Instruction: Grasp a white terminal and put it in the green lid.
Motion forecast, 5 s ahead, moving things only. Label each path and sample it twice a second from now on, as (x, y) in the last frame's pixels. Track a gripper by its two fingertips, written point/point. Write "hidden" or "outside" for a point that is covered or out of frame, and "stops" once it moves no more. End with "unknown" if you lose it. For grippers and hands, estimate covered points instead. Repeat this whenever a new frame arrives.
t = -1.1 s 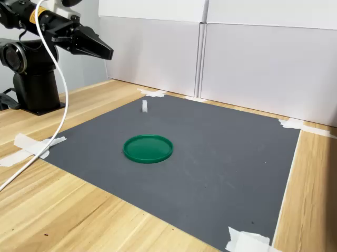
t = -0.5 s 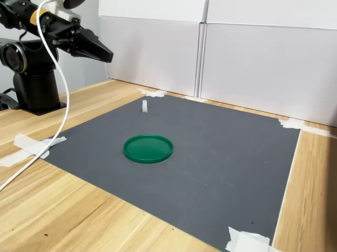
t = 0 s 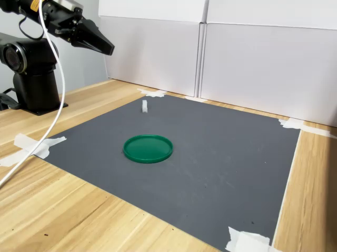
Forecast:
black robot gripper: (112, 51)/(113, 49) (124, 43)/(126, 41) (136, 39)/(136, 37) (141, 53)/(138, 52) (144, 61)/(134, 58) (147, 72)/(135, 66) (145, 89)/(136, 81) (147, 99)/(136, 91) (148, 108)/(137, 99) (147, 110)/(138, 104) (148, 104)/(143, 99)

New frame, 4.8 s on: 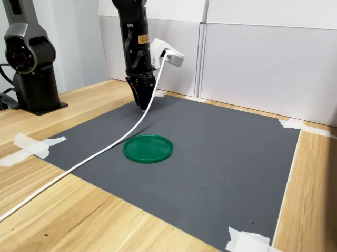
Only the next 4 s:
white terminal block: (143, 106) (150, 93) (153, 90) (144, 122) (144, 133) (146, 139) stops
black robot gripper: (145, 109)/(140, 104) (152, 96)/(146, 92) (155, 92)/(150, 89) (146, 124)/(141, 118) (145, 137)/(141, 130) (150, 140)/(141, 130) (172, 81)/(165, 78) outside outside

